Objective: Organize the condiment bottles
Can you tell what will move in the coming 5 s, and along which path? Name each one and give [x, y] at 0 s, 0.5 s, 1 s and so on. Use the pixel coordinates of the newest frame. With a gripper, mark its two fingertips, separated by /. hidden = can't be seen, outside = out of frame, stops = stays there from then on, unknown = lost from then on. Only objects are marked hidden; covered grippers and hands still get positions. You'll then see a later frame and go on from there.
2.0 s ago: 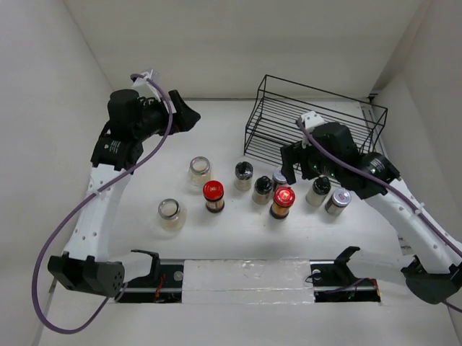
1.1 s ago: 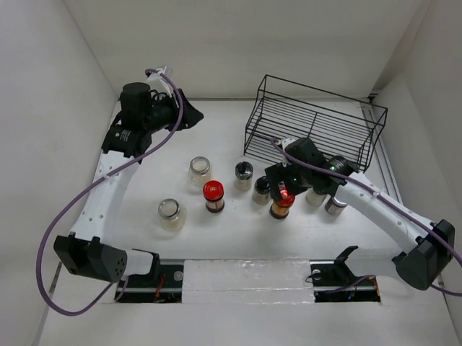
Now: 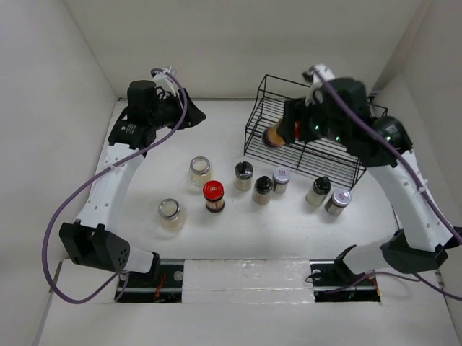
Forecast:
red-lidded sauce jar: [282, 133] [293, 72] [286, 79] [278, 89] [272, 90] stops
red-lidded sauce jar: [214, 197] [214, 197] [214, 197] [214, 197] [214, 197] [214, 197] [214, 197] [214, 197] [212, 196] [250, 128] [307, 71]
robot's left gripper: [195, 117]/[205, 115] [198, 113]/[207, 112] [200, 114]/[209, 112] [201, 115]/[209, 113] [202, 115]/[210, 113] [199, 114]/[207, 112] [184, 103]/[186, 102] [164, 99]/[180, 92] [163, 98]/[179, 92] [189, 110]/[212, 106] [191, 129]/[215, 125]
robot's right gripper: [279, 128]/[300, 123] [290, 63]/[308, 63] [282, 70]/[299, 70] [274, 86]/[291, 85] [264, 84]/[284, 82] [273, 74]/[281, 73] [213, 169]/[228, 148] [211, 196]/[223, 176] [206, 200]/[215, 185] [244, 114]/[261, 103] [300, 61]/[320, 58]

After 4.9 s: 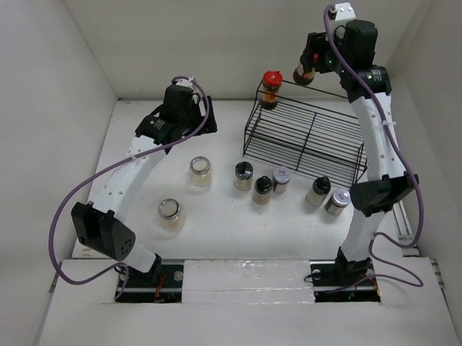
red-lidded sauce jar: [308, 68] [301, 87] [294, 94] [289, 97] stops
clear glass jar: [200, 173] [200, 173] [200, 173] [200, 173] [200, 173] [200, 173] [200, 173] [204, 127] [253, 107] [263, 108] [268, 116]
robot's left gripper: [192, 128]/[216, 125] [188, 142]/[213, 139] [183, 151]/[209, 148] [186, 158]/[212, 155] [188, 166]/[210, 164] [190, 166]/[210, 164] [191, 166]/[208, 165] [191, 127]/[210, 125] [242, 100]/[261, 100] [253, 103]/[271, 103] [258, 112]/[276, 114]
robot's right gripper: [301, 57]/[322, 54] [293, 81]/[312, 78] [283, 91]/[300, 88] [279, 84]/[302, 79] [293, 81]/[319, 78] [293, 96]/[318, 93] [296, 96]/[321, 93] [299, 108]/[324, 105] [297, 136]/[321, 132] [291, 155]/[313, 149] [285, 157]/[307, 151]

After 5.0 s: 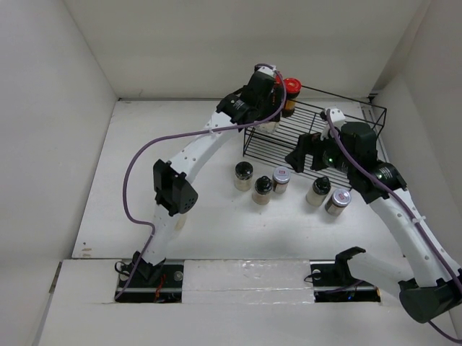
clear glass jar: [171, 215] [171, 215] [171, 215] [171, 215] [171, 215] [174, 213] [219, 155] [282, 115] [303, 119] [297, 123] [295, 125]
robot's left gripper: [258, 112]/[276, 114] [254, 113]/[280, 116] [242, 93]/[273, 94] [119, 91]/[150, 71] [123, 115]/[156, 97] [123, 114]/[157, 97] [144, 93]/[180, 79] [209, 115]/[234, 113] [219, 132]/[242, 132] [220, 135]/[242, 136] [220, 136]/[242, 135]
robot's right gripper: [285, 157]/[307, 151] [284, 157]/[307, 151] [278, 153]/[285, 151] [196, 209]/[208, 186] [163, 217]/[174, 195] [163, 214]/[172, 197] [187, 175]/[200, 158] [287, 101]/[307, 97] [294, 109]/[313, 106] [285, 116]/[304, 113] [288, 110]/[312, 105]

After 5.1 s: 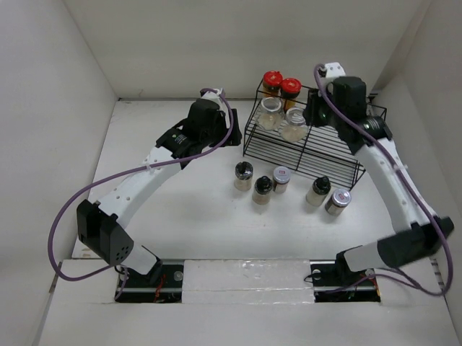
black-capped bottle of tan powder: [263, 190] [263, 190] [263, 190] [263, 187] [277, 148] [316, 82] [321, 87] [315, 104] [308, 102] stops
robot's left gripper: [220, 136]/[241, 135] [222, 135]/[239, 135] [222, 136]/[239, 135] [220, 136]/[237, 135] [197, 122]/[217, 117] [199, 120]/[219, 115] [197, 119]/[218, 114] [198, 122]/[219, 118] [200, 123]/[221, 119] [204, 126]/[224, 122] [208, 129]/[229, 125]
robot's right gripper: [303, 113]/[311, 112] [272, 178]/[290, 171] [257, 184]/[267, 177] [259, 180]/[263, 178] [281, 128]/[288, 126] [334, 51]/[342, 51] [328, 72]/[336, 73] [316, 92]/[323, 92] [303, 90]/[326, 89] [313, 162]/[333, 161] [314, 182]/[330, 182]

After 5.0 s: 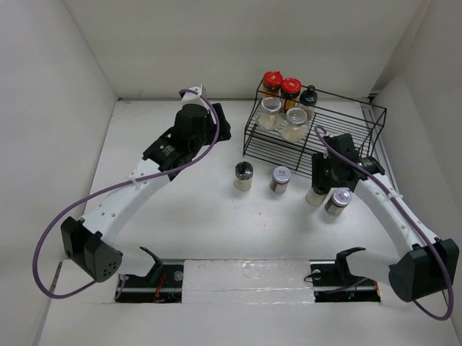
black-capped bottle of white powder: [318, 191] [318, 191] [317, 191] [320, 122] [338, 90] [340, 91] [337, 103] [326, 111] stops
robot's left gripper: [208, 128]/[229, 125] [209, 129]/[229, 126] [209, 129]/[229, 126] [207, 130]/[228, 126] [207, 130]/[227, 127] [207, 130]/[227, 127] [207, 129]/[228, 126] [208, 130]/[229, 127] [205, 129]/[226, 126] [170, 123]/[188, 115] [178, 136]/[196, 128]
robot's right gripper: [314, 183]/[330, 183] [321, 178]/[328, 178] [320, 179]/[327, 179] [333, 106]/[342, 106] [351, 60]/[358, 62] [350, 68]/[358, 69] [344, 81]/[352, 82] [327, 93]/[336, 93] [316, 99]/[316, 99] [240, 170]/[250, 163] [240, 167]/[247, 163]

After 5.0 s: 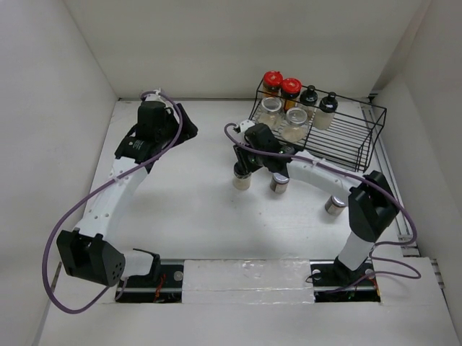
black-capped bottle of cream powder: [242, 175] [244, 154] [337, 73] [368, 99] [355, 112] [349, 116] stops
robot's left gripper: [178, 136]/[196, 128] [184, 139]/[201, 132] [198, 138]/[215, 132] [201, 134]/[218, 129] [202, 134]/[219, 129] [202, 133]/[220, 128] [200, 134]/[216, 129] [198, 134]/[207, 131] [192, 132]/[207, 129] stops
robot's right gripper: [240, 166]/[246, 163] [242, 154]/[245, 152] [358, 59]/[362, 59] [379, 84]/[383, 85] [363, 96]/[367, 97] [350, 100]/[364, 103] [329, 111]/[329, 111] [266, 184]/[287, 175] [269, 177]/[292, 172] [276, 180]/[293, 177] [287, 158]/[306, 155]

